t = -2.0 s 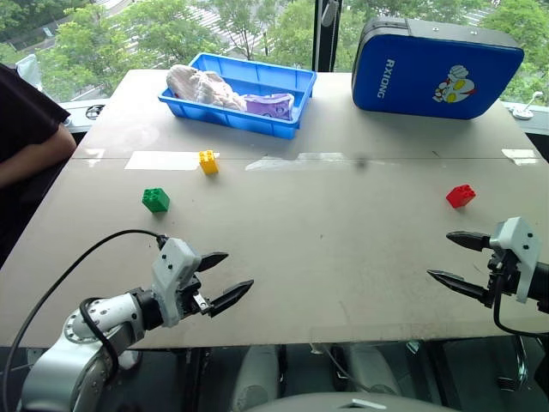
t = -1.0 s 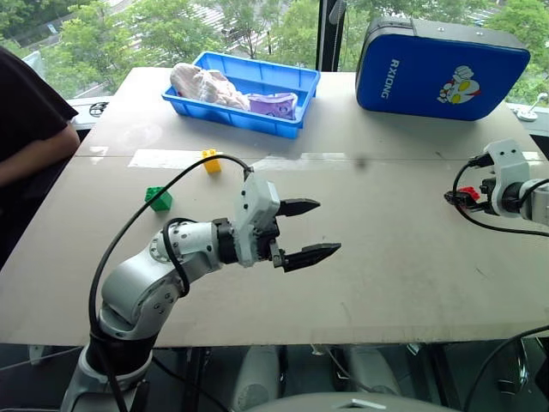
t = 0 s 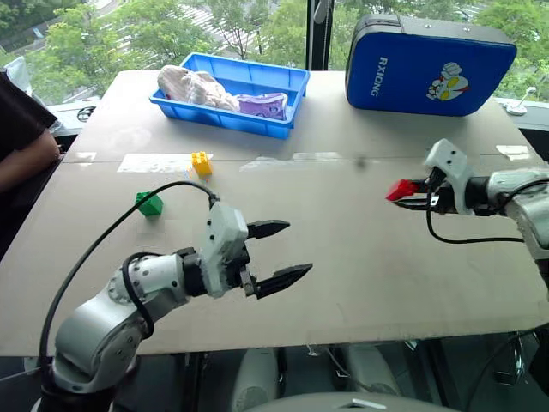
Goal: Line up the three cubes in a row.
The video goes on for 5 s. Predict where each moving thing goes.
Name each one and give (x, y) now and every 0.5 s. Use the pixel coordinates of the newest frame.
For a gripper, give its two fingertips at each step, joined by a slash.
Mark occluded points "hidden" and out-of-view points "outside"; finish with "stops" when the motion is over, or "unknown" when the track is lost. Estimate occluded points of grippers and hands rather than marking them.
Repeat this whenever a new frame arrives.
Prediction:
red toy block: (401, 191) (355, 215) (348, 222) (352, 224) stops
green toy block: (155, 200) (155, 200) (155, 200) (155, 200) hidden (155, 200) (155, 200) (164, 200) (208, 198) (269, 213) (278, 223)
left gripper: (290, 224)/(313, 264) (261, 243)/(280, 285) (251, 247)/(272, 291) (249, 247)/(269, 290) (201, 199)/(233, 218) (152, 171)/(189, 177) (144, 189)/(175, 195) (160, 194)/(179, 201) (211, 193)/(223, 203) (274, 203)/(279, 224) (282, 213)/(286, 233)
right gripper: (399, 181)/(392, 202) (353, 204)/(353, 226) (347, 209)/(348, 233) (341, 207)/(348, 240) (364, 164)/(357, 208) (377, 186)/(365, 236) (373, 192)/(362, 247) (373, 186)/(362, 241) (377, 189)/(365, 243) (395, 215)/(383, 265) (404, 226)/(390, 276)

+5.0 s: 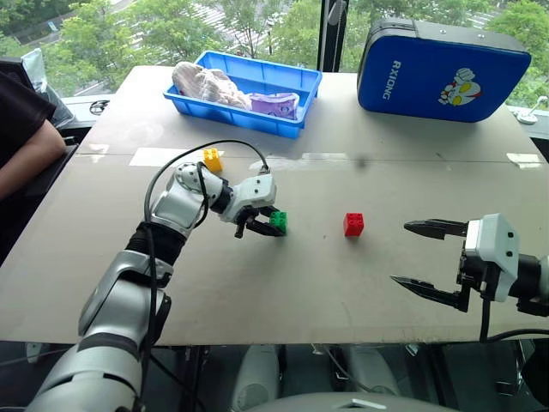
yellow toy block: (209, 161) (209, 161) (209, 161) hidden hidden hidden hidden (221, 171) (227, 210) (228, 215) (230, 216)
left gripper: (282, 213)/(286, 233) (287, 213)/(289, 236) (284, 204)/(286, 233) (241, 173)/(256, 197) (223, 167)/(246, 181) (206, 160)/(237, 164) (201, 156)/(228, 156) (217, 167)/(231, 170) (240, 200)/(240, 216) (241, 207)/(240, 224) (243, 202)/(243, 225)
right gripper: (404, 226)/(390, 276) (403, 228)/(388, 277) (403, 229)/(388, 278) (402, 226)/(386, 276) (402, 209)/(383, 257) (402, 191)/(380, 238) (403, 186)/(379, 233) (402, 192)/(380, 239) (394, 205)/(375, 253) (393, 220)/(376, 270) (394, 221)/(377, 271)

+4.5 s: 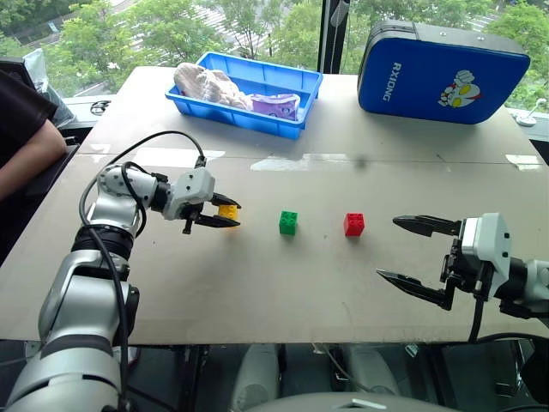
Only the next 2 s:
left gripper: (241, 207)/(240, 224) (243, 202)/(243, 225) (245, 197)/(245, 225) (243, 186)/(244, 220) (193, 215)/(220, 235)
right gripper: (393, 220)/(376, 270) (394, 221)/(377, 271) (395, 222)/(379, 273) (395, 223)/(380, 276) (426, 241)/(406, 282)

